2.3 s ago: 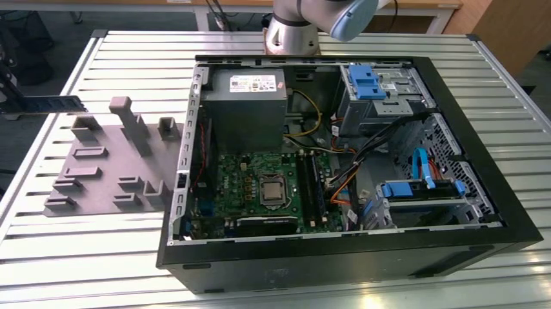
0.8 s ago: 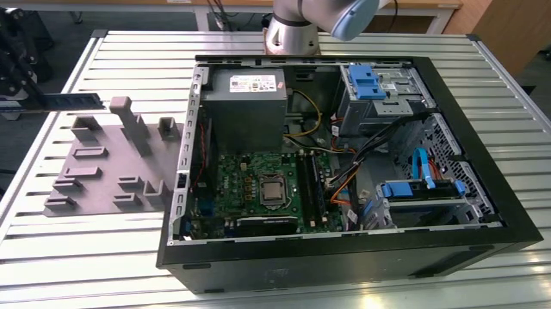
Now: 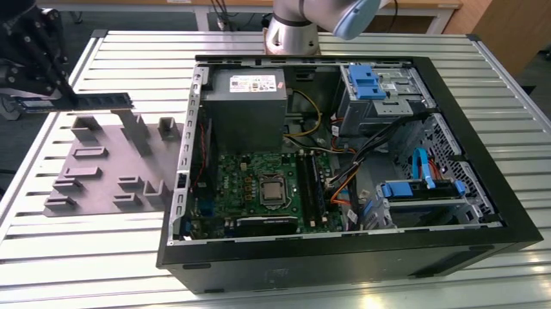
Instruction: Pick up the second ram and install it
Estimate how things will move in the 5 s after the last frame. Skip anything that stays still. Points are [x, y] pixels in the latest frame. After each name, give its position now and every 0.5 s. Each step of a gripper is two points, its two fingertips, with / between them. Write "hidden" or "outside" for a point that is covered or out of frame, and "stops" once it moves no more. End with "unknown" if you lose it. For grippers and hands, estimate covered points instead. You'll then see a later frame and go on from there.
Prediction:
blue RAM stick: [73, 102] [93, 102] [113, 102] [131, 102] [149, 102] [167, 102] [184, 102] [201, 102] [218, 101] [234, 101] [251, 101]
gripper: [69, 106]/[68, 108] [88, 106]/[87, 108] [107, 106]/[106, 108] [126, 106]/[125, 108] [144, 106]/[143, 108] [162, 105]/[161, 108] [178, 105]/[178, 108] [195, 105]/[194, 108] [211, 105]/[211, 108] [227, 105]/[227, 107] [244, 105]/[244, 107]

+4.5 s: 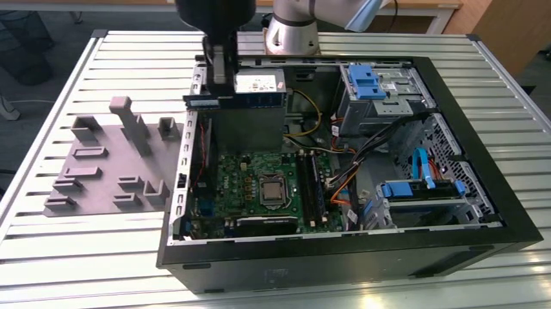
blue RAM stick: [234, 101] [251, 101] [269, 101] [285, 101] [300, 102] [307, 102] [314, 102] stops
gripper: [227, 105]/[227, 107] [244, 105]/[244, 107] [261, 105]/[261, 107] [278, 105]/[278, 107] [291, 105]/[291, 107] [296, 105]/[296, 108] [306, 105]/[307, 108] stops

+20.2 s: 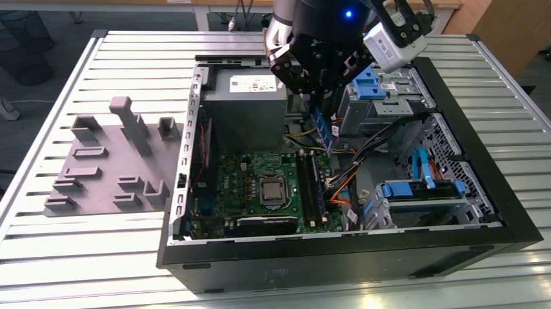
blue RAM stick: [317, 116] [317, 116] [317, 116] [316, 117] [316, 118] [317, 121] [317, 126] [316, 131] [316, 136] [315, 142] [314, 145]
gripper: [312, 110]/[309, 111] [312, 110]/[309, 111] [312, 110]/[309, 111] [312, 111]/[309, 111] [312, 113]/[309, 113] [313, 115]/[310, 115] [313, 119]/[310, 119] [312, 123]/[310, 123] [312, 127]/[309, 127] [311, 131]/[308, 131] [310, 135]/[308, 135]

